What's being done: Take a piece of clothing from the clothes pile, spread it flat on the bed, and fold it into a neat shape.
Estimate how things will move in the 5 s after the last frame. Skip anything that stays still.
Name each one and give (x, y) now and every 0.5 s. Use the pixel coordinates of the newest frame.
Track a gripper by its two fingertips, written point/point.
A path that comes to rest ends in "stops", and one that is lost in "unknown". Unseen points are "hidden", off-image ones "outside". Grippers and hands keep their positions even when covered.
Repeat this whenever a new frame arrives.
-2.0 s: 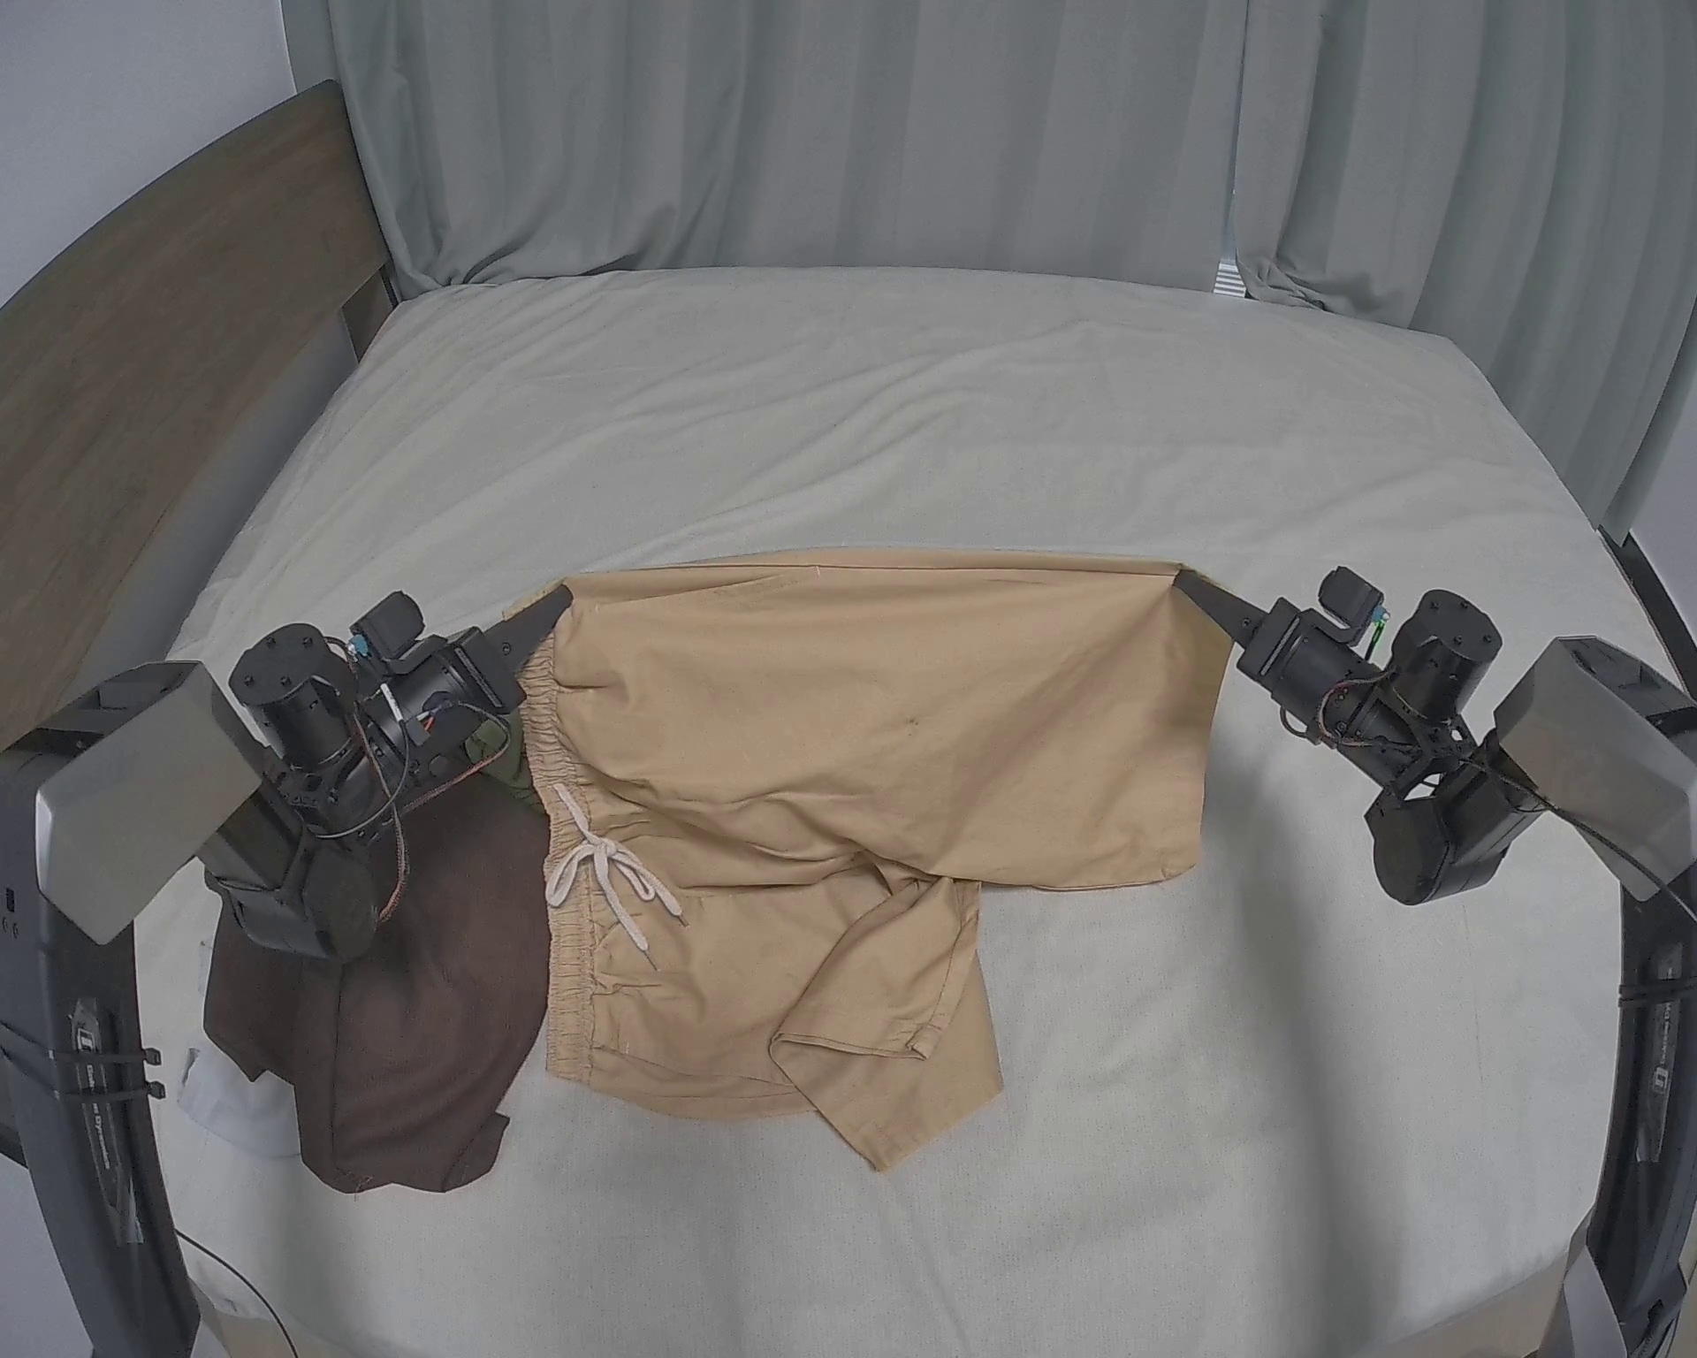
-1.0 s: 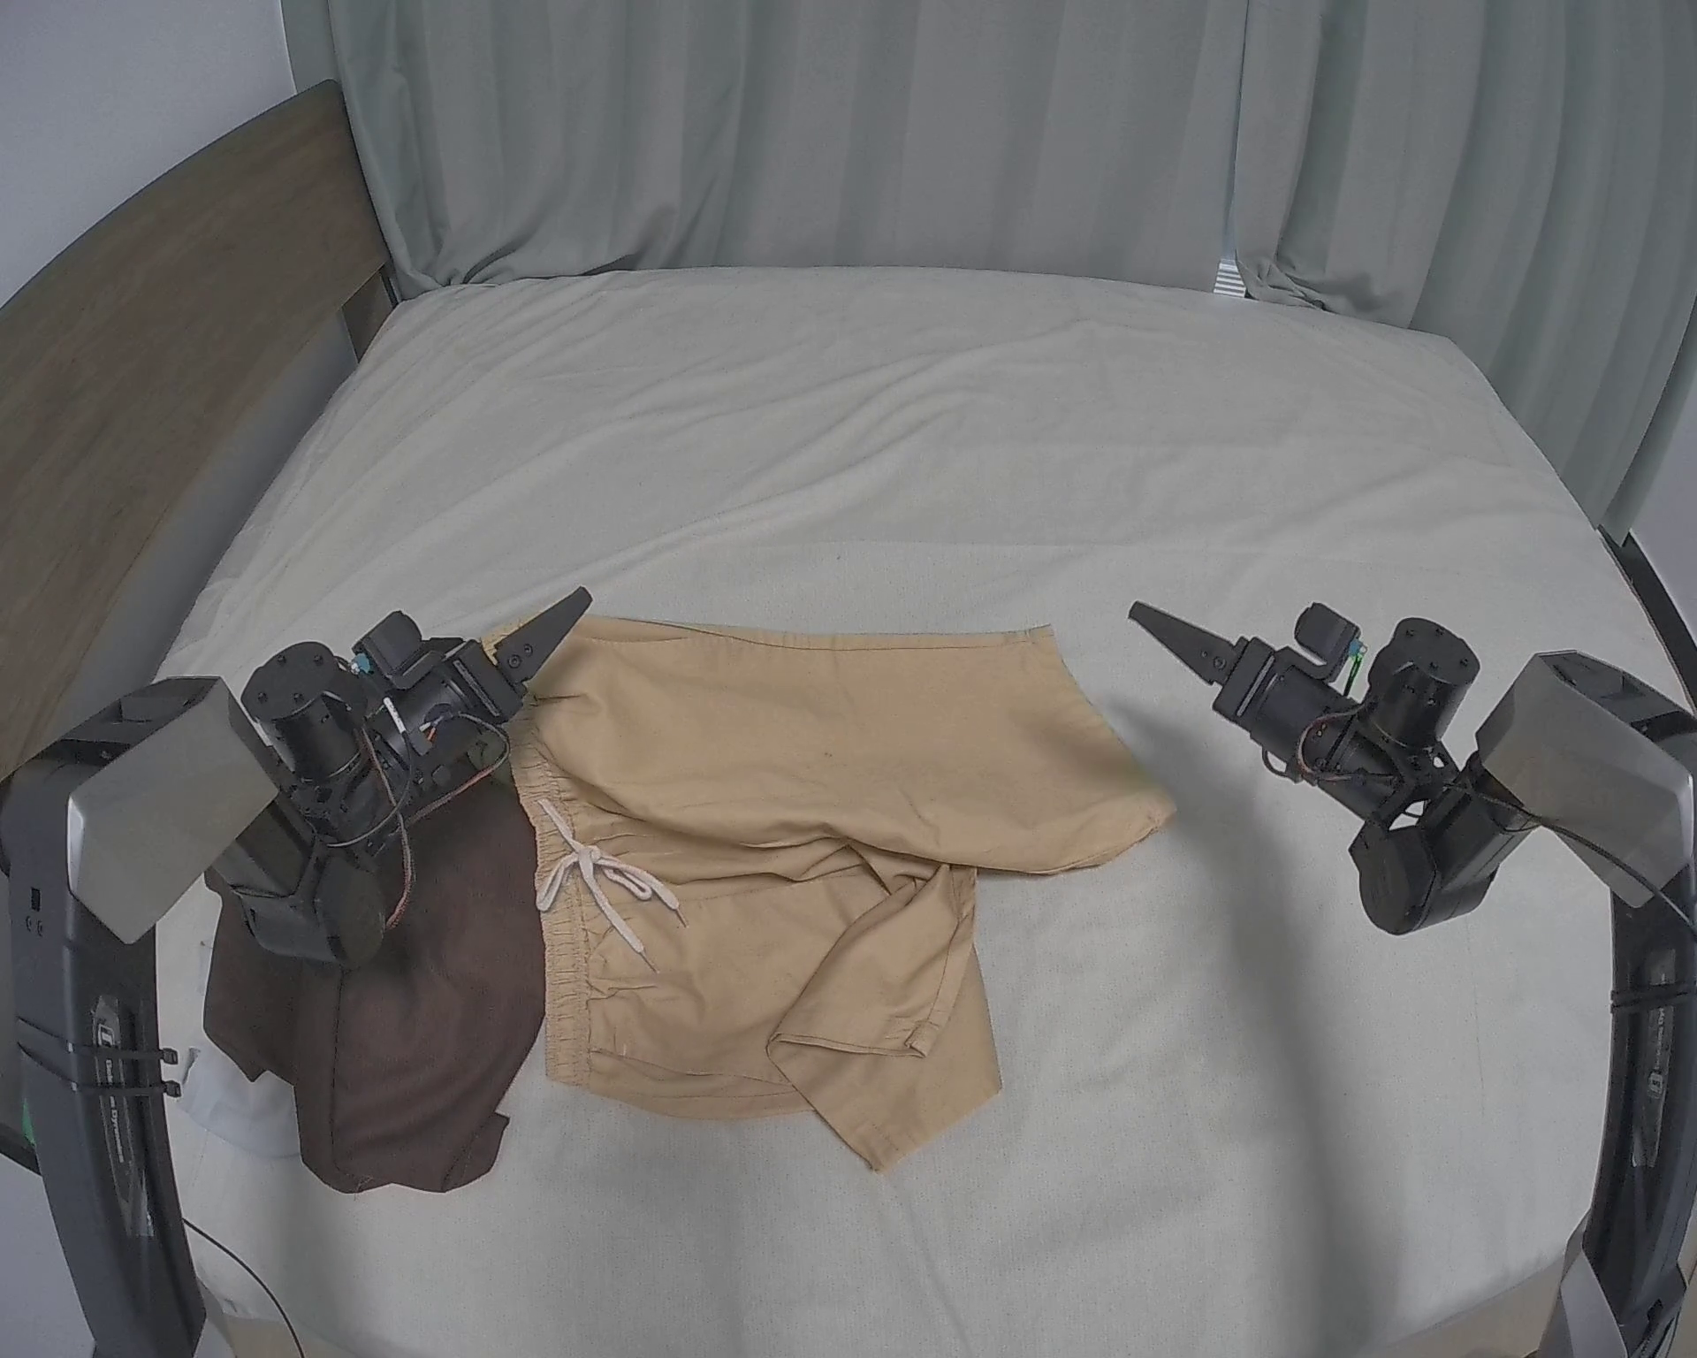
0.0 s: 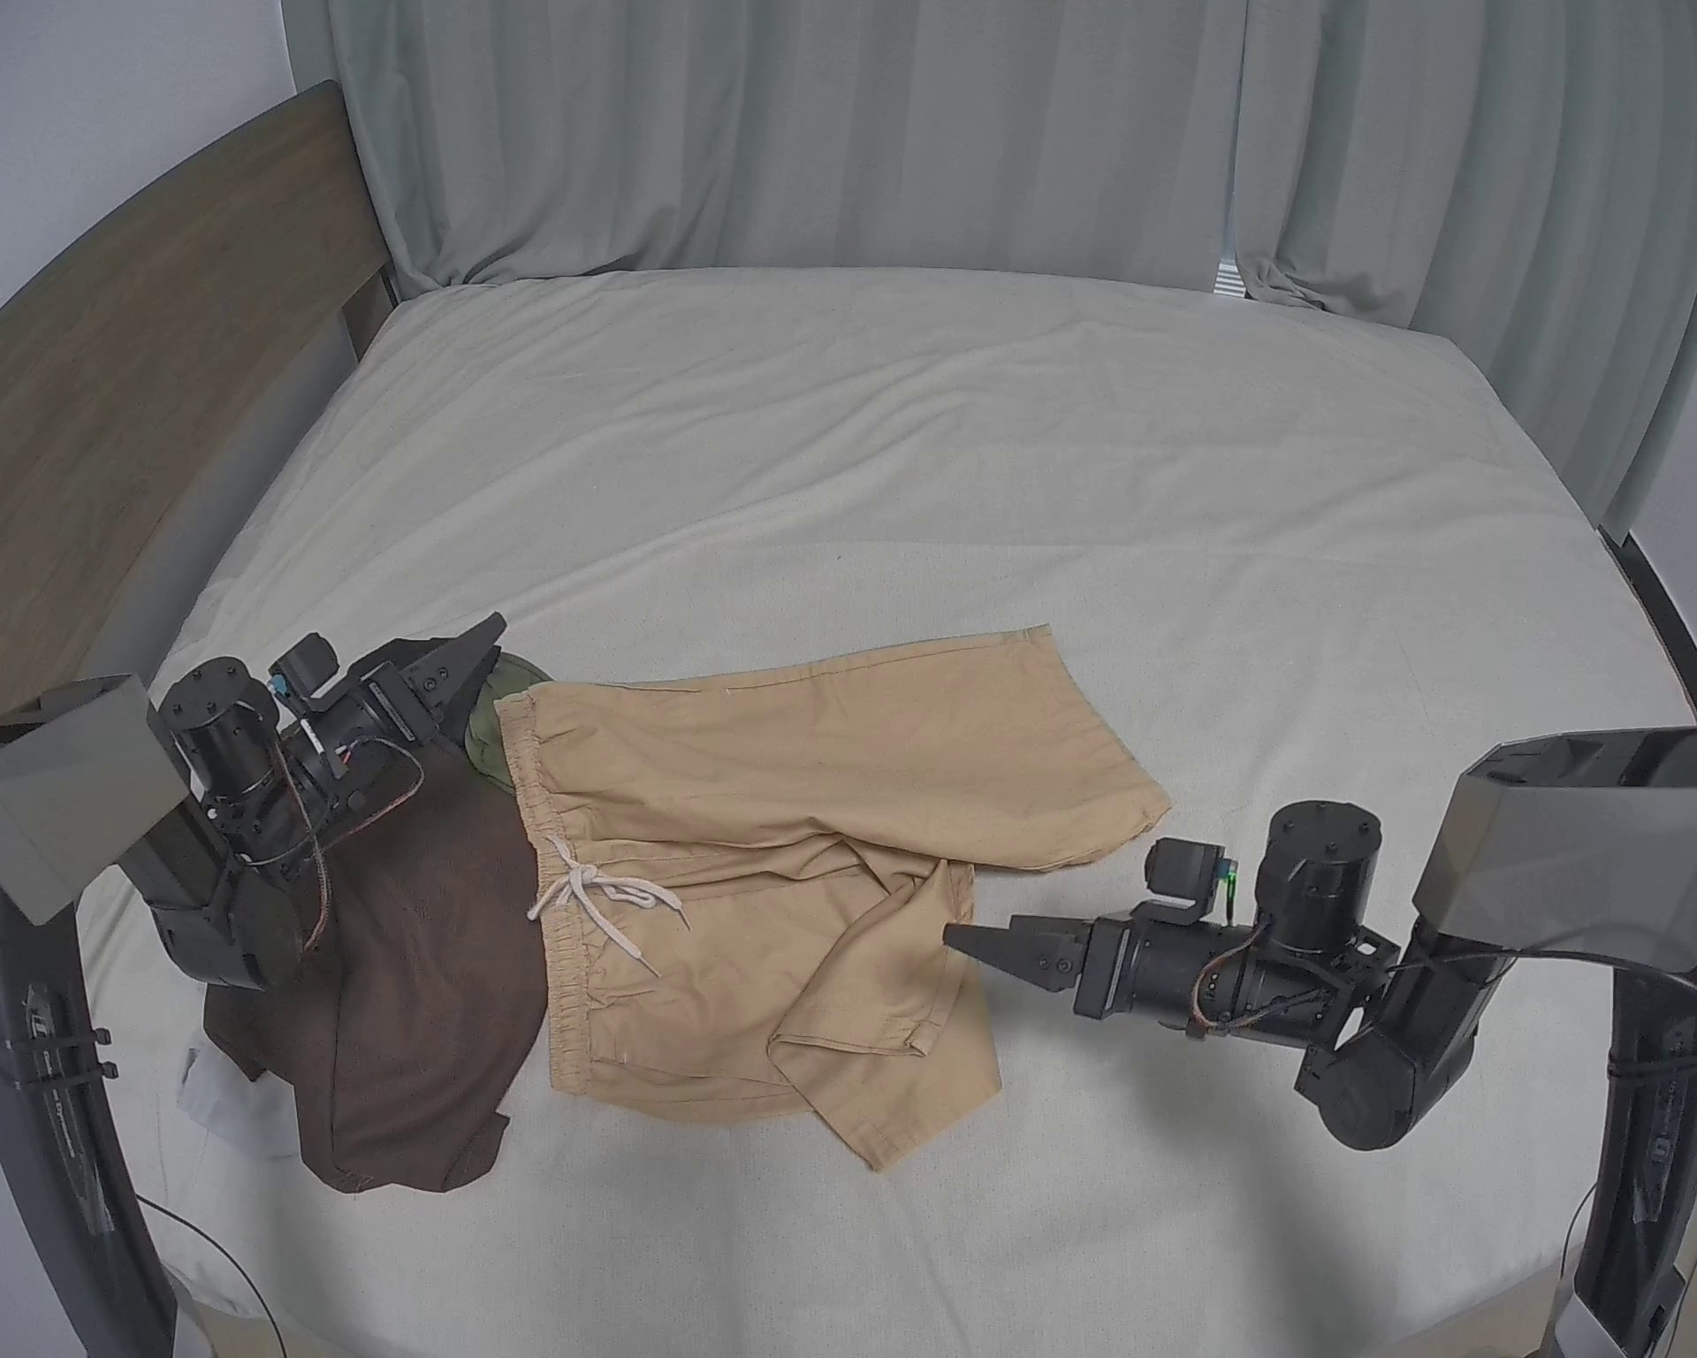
robot's left gripper: (437, 653)/(493, 623) (463, 653)/(520, 625) stops
robot's right gripper: (953, 921)/(1018, 911) (908, 1006)/(979, 988) (883, 1029)/(957, 1010) (861, 1032)/(929, 1014) (923, 1030)/(927, 1029) (1040, 995)/(1044, 995) (1114, 932)/(1118, 933) (1160, 875)/(1164, 875) (1076, 910)/(1145, 912) (1061, 939)/(1102, 938) (1112, 919)/(1116, 919)

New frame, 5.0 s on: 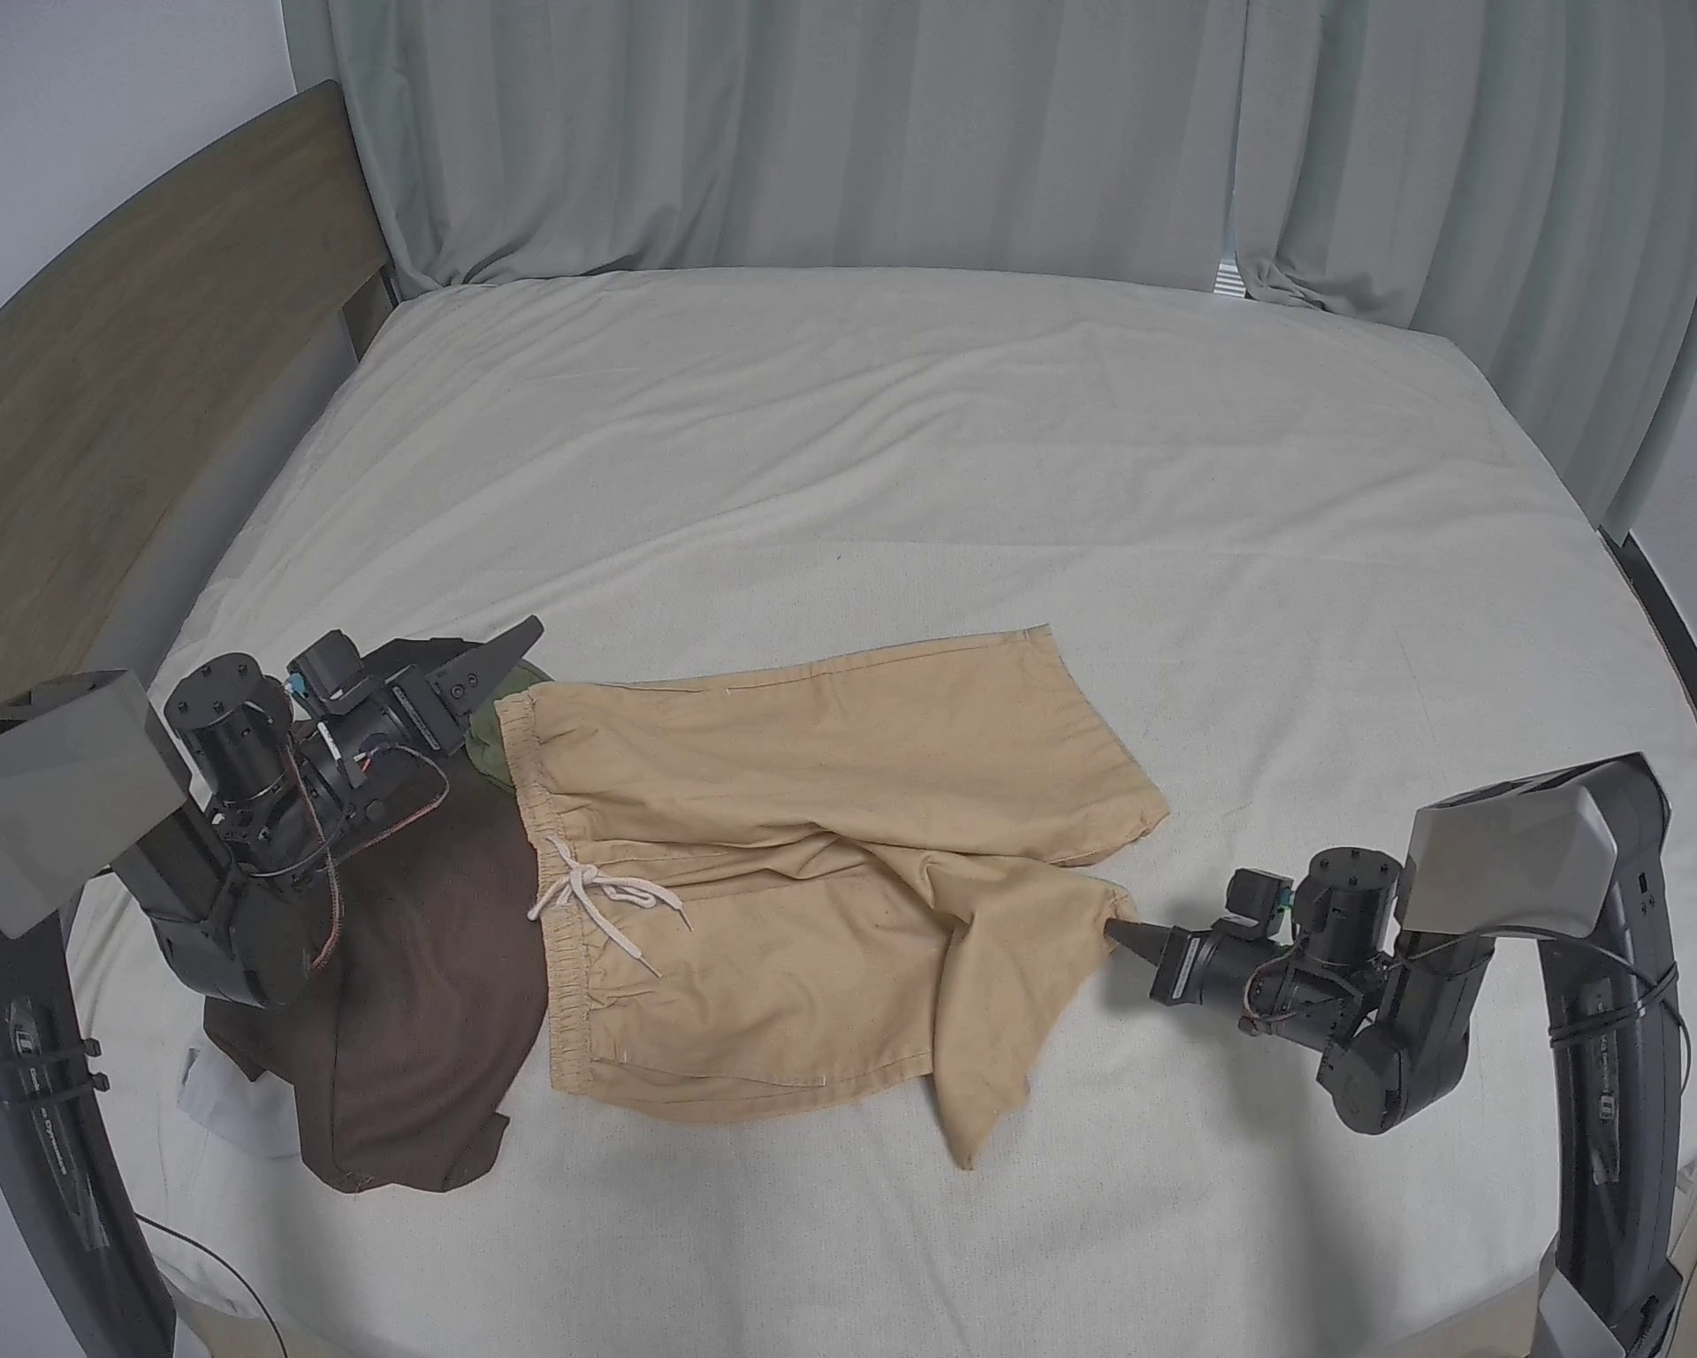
robot's left gripper: (472, 654)/(530, 626) (474, 660)/(532, 632) (475, 663)/(533, 636) (477, 674)/(535, 647) (497, 741)/(548, 732) (498, 837)/(558, 863) (521, 922)/(582, 944) (537, 1003)/(599, 1019) (544, 1051)/(608, 1068) (555, 1053)/(622, 1071) (594, 1065)/(607, 1069)
robot's right gripper: (1112, 919)/(1116, 919) (1153, 846)/(1156, 846) (1145, 813)/(1155, 814) (1138, 854)/(1210, 851) (1152, 896)/(1224, 873) (1191, 895)/(1253, 863) (1189, 899)/(1251, 864) (1187, 904)/(1249, 869) (1185, 907)/(1247, 872) (1183, 909)/(1246, 873) (1184, 936)/(1246, 901)

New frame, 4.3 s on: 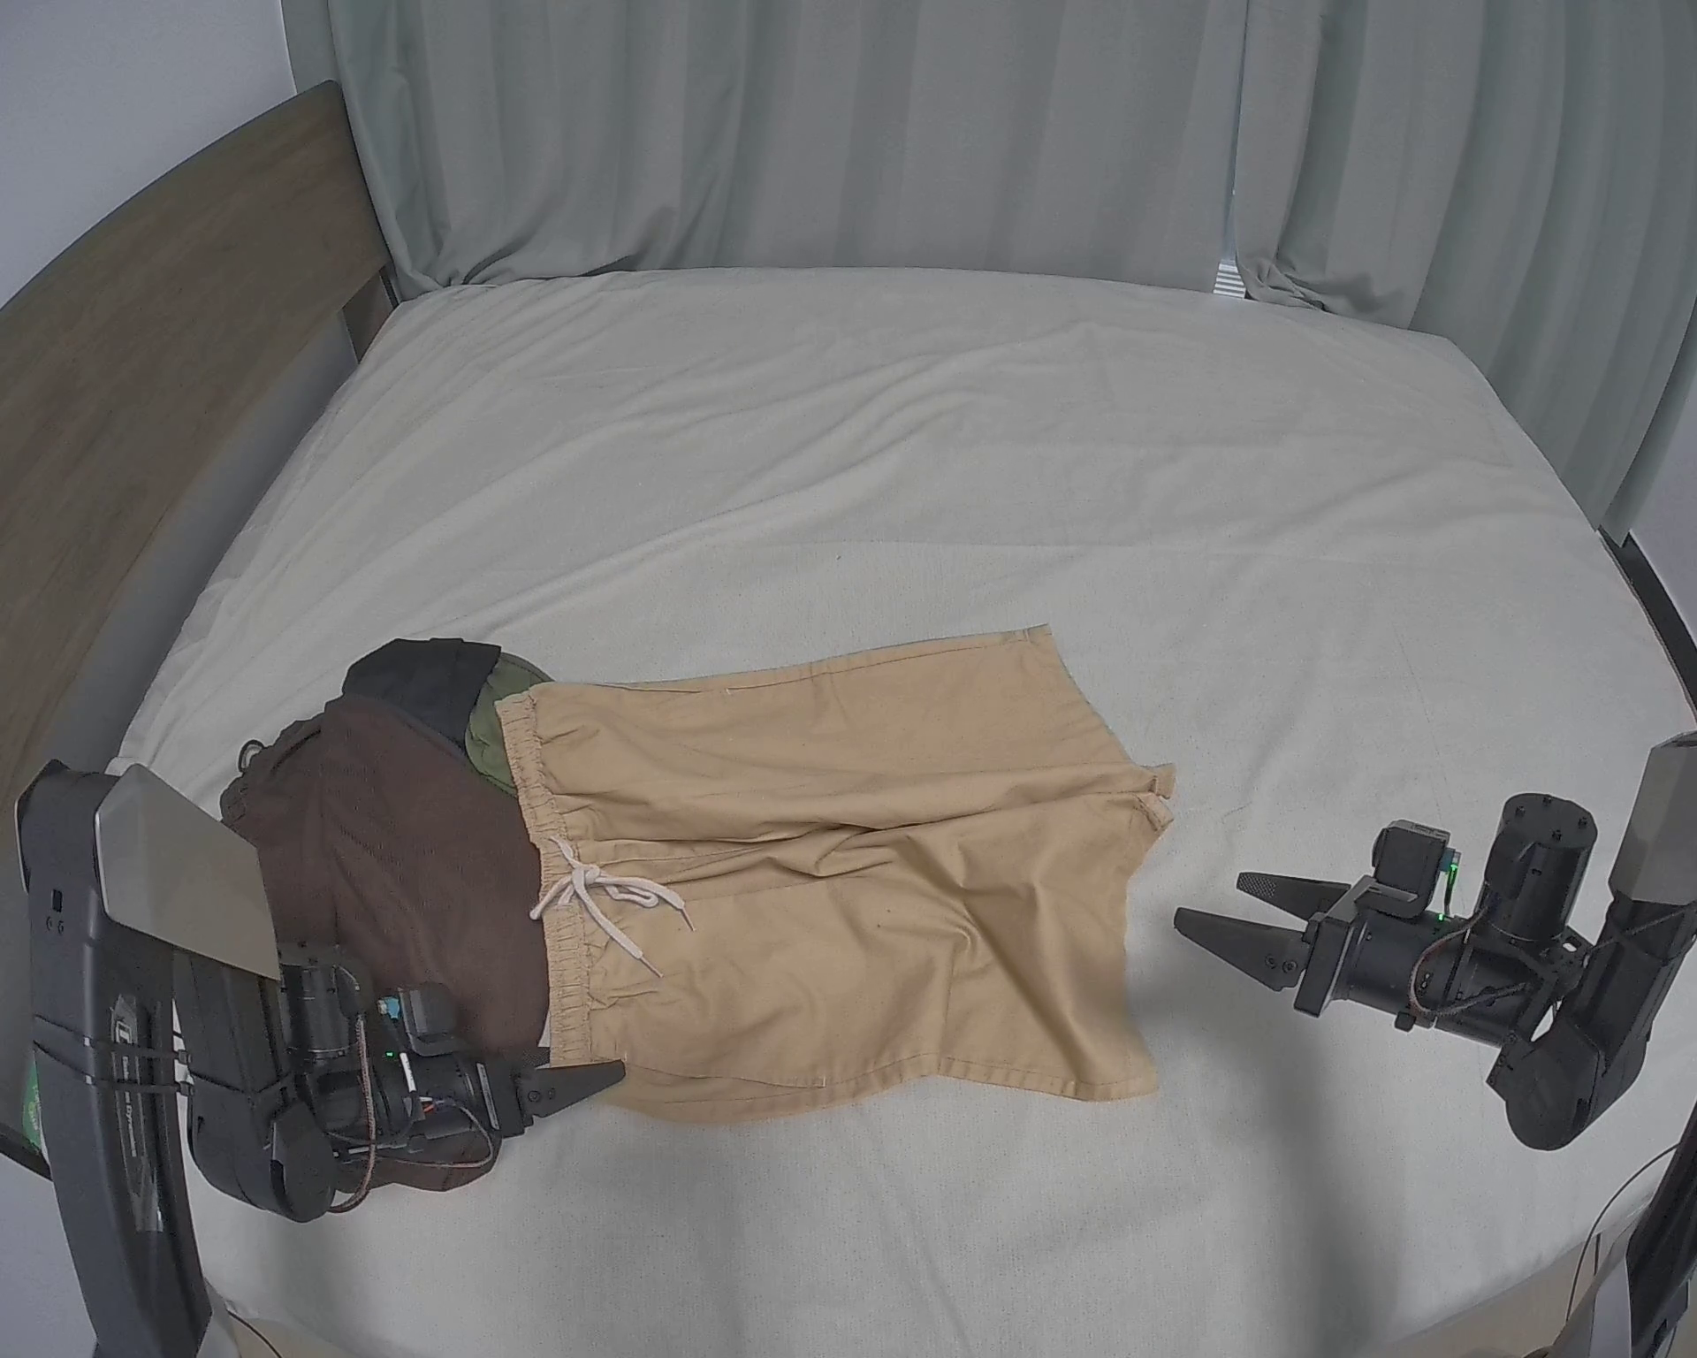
tan drawstring shorts: (838, 873) (838, 873) (838, 873) (838, 873) (838, 873) (838, 876) (842, 887) (847, 919) stops
robot's left gripper: (549, 1050)/(617, 1067) (572, 1058)/(631, 1075) (594, 1064)/(600, 1066) (585, 1056)/(591, 1058) (585, 1054)/(590, 1056) (585, 1053)/(591, 1054) (572, 1043)/(577, 1045) (536, 1077)/(540, 1080) (533, 1104)/(538, 1106) (523, 1106)/(527, 1110) (526, 1073)/(530, 1077)
robot's right gripper: (1183, 909)/(1245, 873) (1183, 909)/(1245, 874) (1166, 1011)/(1229, 980) (1134, 1100)/(1194, 1084) (1106, 1080)/(1163, 1081) (1126, 1080)/(1129, 1080) (1150, 1103)/(1154, 1102) (1187, 1145)/(1191, 1143) (1193, 1149)/(1197, 1147) (1208, 1126)/(1212, 1124) (1214, 1059)/(1217, 1057)

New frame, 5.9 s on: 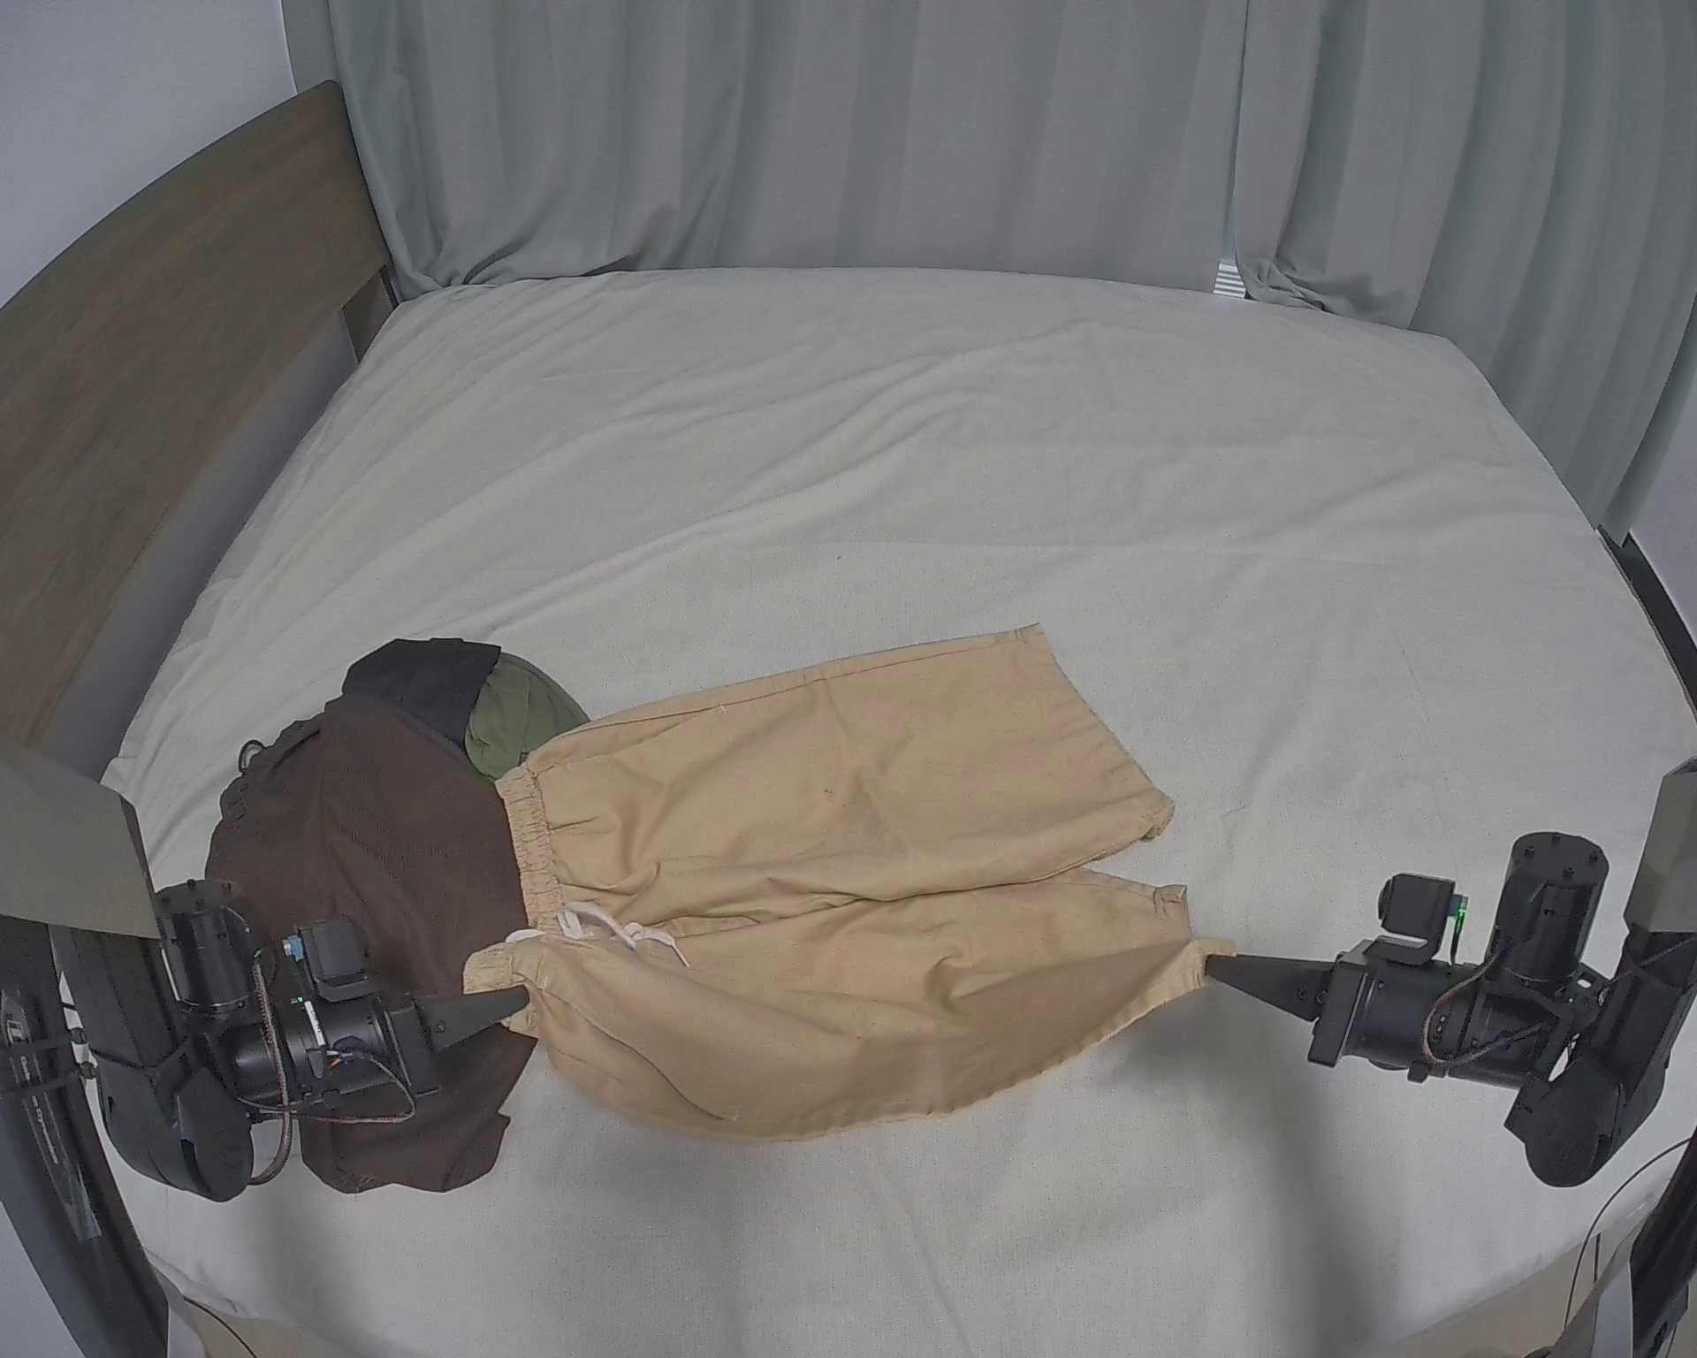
tan drawstring shorts: (846, 891) (841, 857) (841, 835) (849, 820) (860, 811) (863, 805) (860, 797) (861, 789) (856, 785) (841, 795) (833, 801)
robot's left gripper: (517, 990)/(521, 993) (508, 942)/(513, 943) (507, 912)/(512, 912) (500, 887)/(505, 887) (494, 869)/(499, 868) (496, 846)/(500, 845) (506, 825)/(510, 823) (510, 799)/(515, 796) (516, 785)/(521, 783) (514, 775)/(522, 770) (474, 777)/(527, 741)
robot's right gripper: (1213, 959)/(1216, 958) (1226, 892)/(1229, 891) (1242, 834)/(1244, 832) (1244, 752)/(1245, 751) (1221, 675)/(1223, 676) (1200, 617)/(1202, 618) (1174, 597)/(1177, 598) (1153, 576)/(1156, 578) (1127, 580)/(1130, 581) (1111, 586)/(1117, 589) (1076, 584)/(1128, 609)

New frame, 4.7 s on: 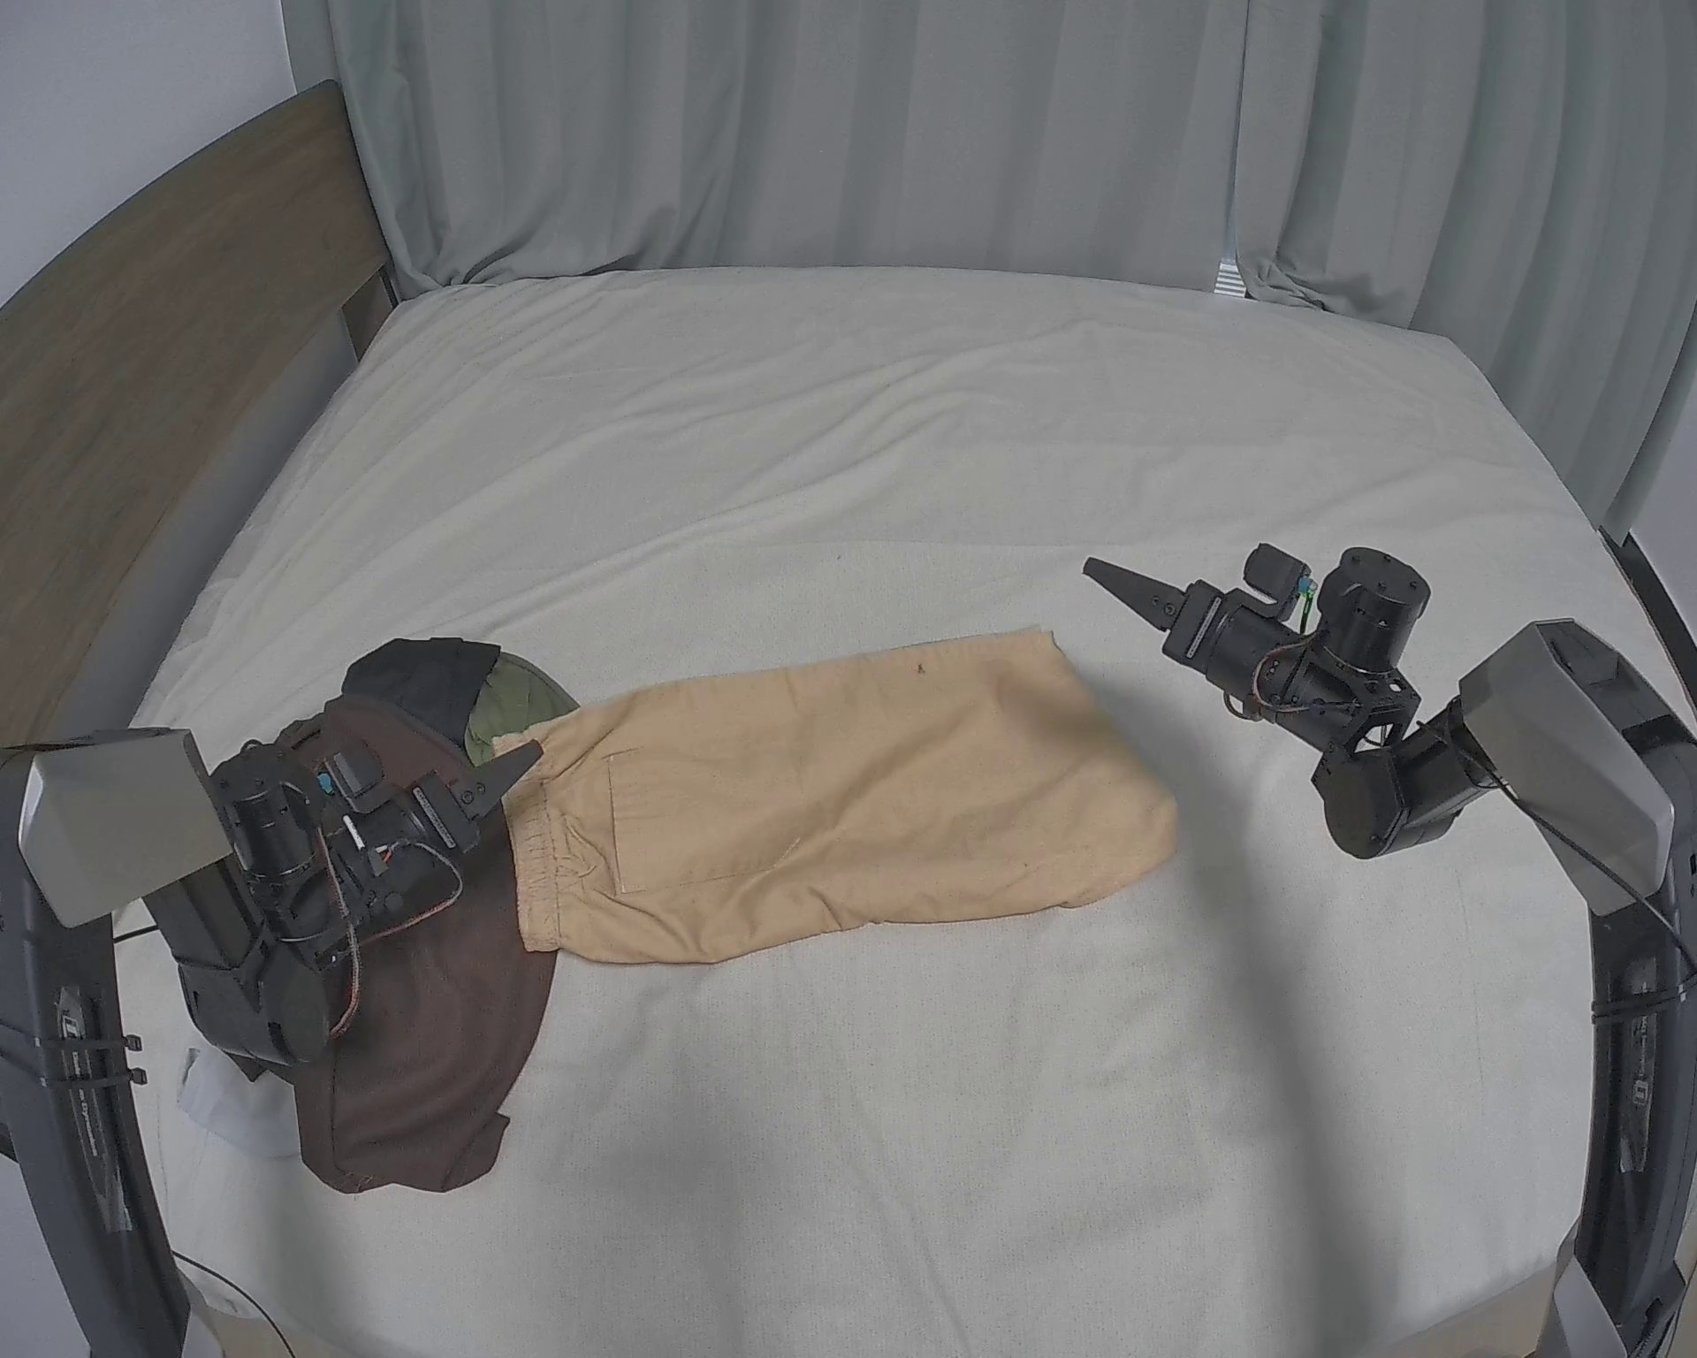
robot's right gripper: (1094, 562)/(1133, 582) (1063, 631)/(1117, 654) (1051, 712)/(1107, 731) (1048, 759)/(1106, 776) (1042, 800)/(1101, 817) (1031, 844)/(1091, 860) (1026, 879)/(1088, 897) (1019, 876)/(1084, 894) (976, 853)/(1043, 876) (966, 862)/(1029, 883) (997, 889)/(1002, 890)

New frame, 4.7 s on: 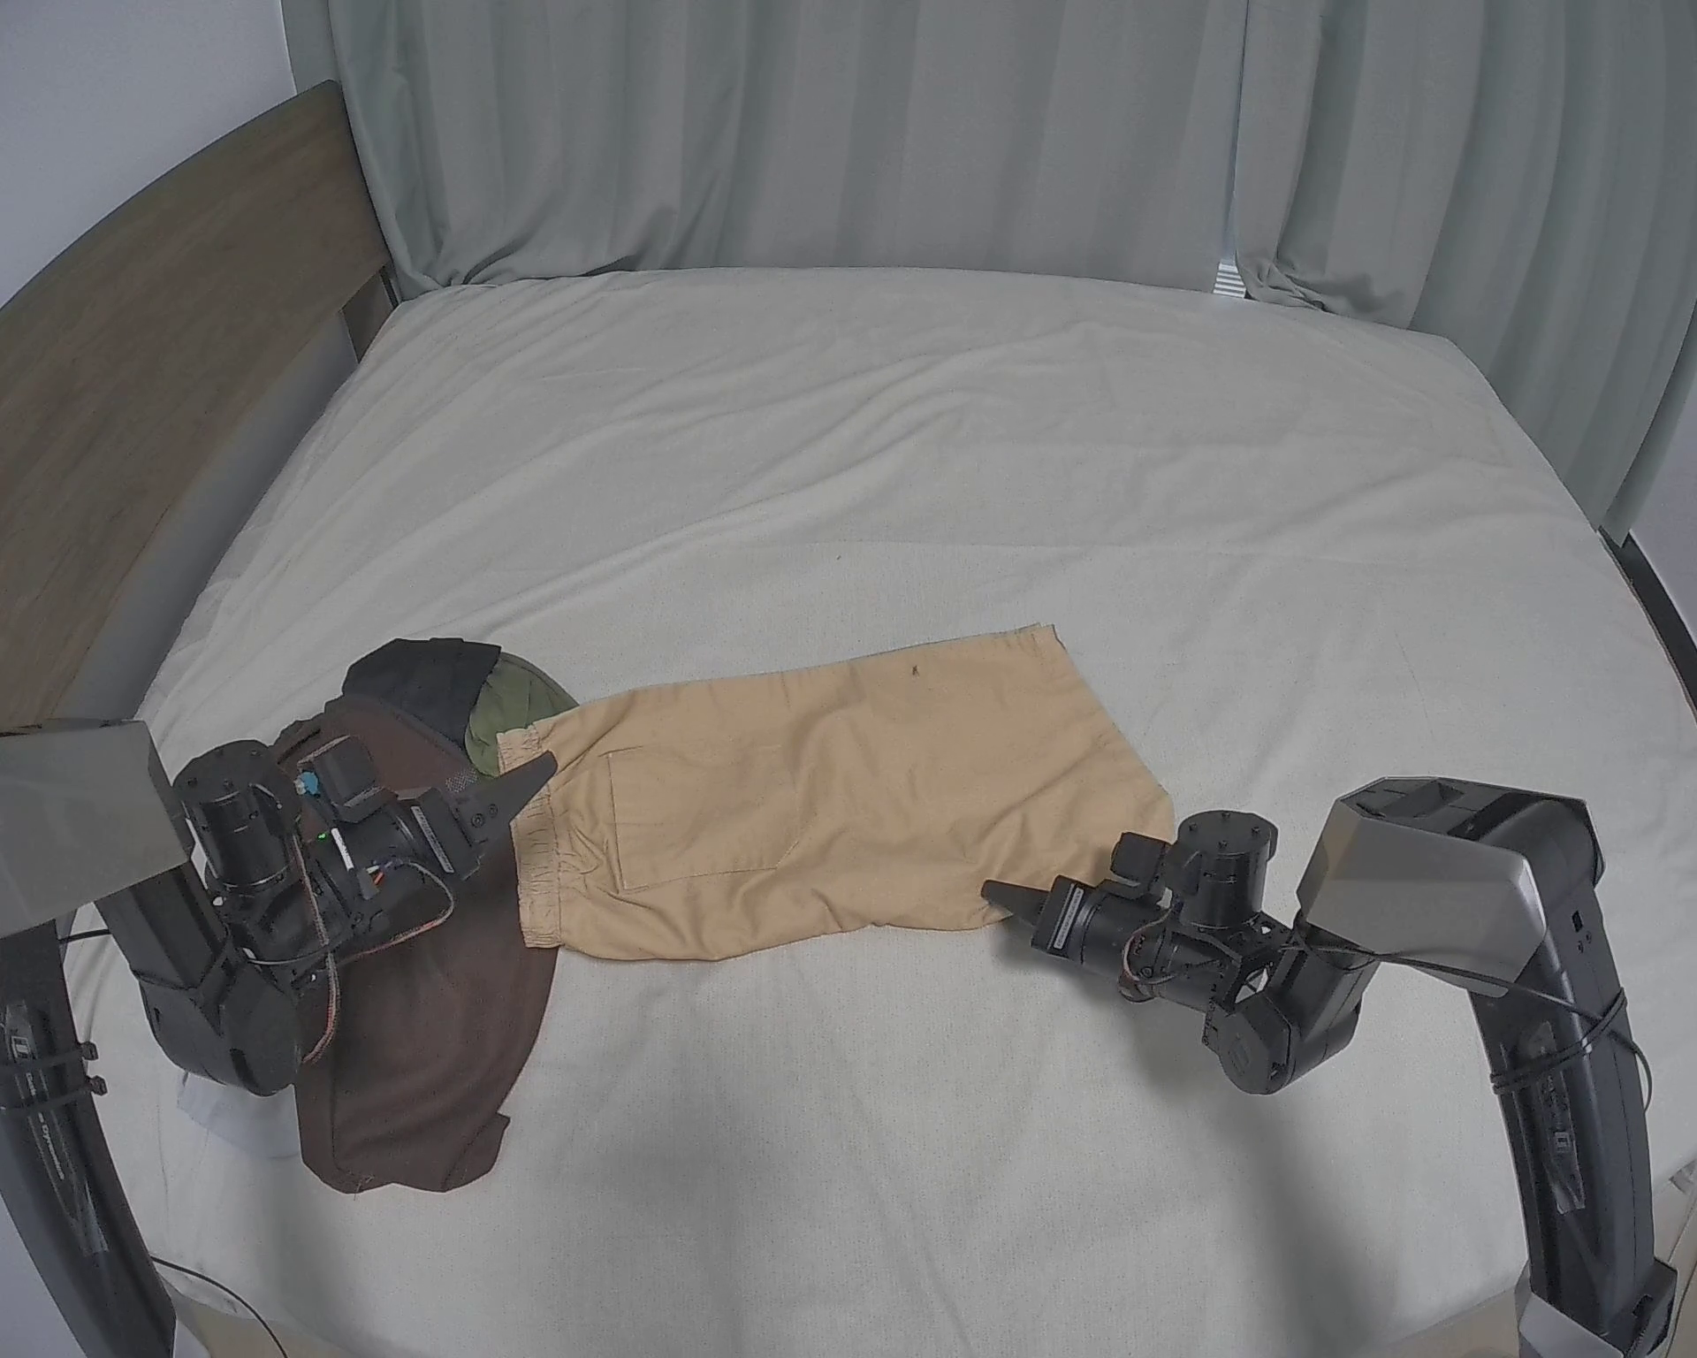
tan drawstring shorts: (833, 804) (857, 829) (882, 855) (923, 891) (955, 920) stops
robot's left gripper: (471, 770)/(546, 760) (472, 770)/(546, 761) (470, 765)/(544, 755) (483, 765)/(553, 761) (493, 763)/(558, 765) (498, 766)/(555, 774) (506, 786)/(558, 799) (518, 810)/(568, 826) (528, 832)/(578, 849) (538, 861)/(589, 876) (574, 909)/(627, 922)
robot's right gripper: (989, 883)/(1007, 888) (1006, 899)/(1011, 901) (1049, 927)/(1054, 928) (1119, 986)/(1124, 986) (1164, 1020)/(1169, 1020) (1131, 1033)/(1193, 1031) (1089, 1087)/(1171, 1071) (1063, 1015)/(1130, 979) (1089, 954)/(1151, 898) stops

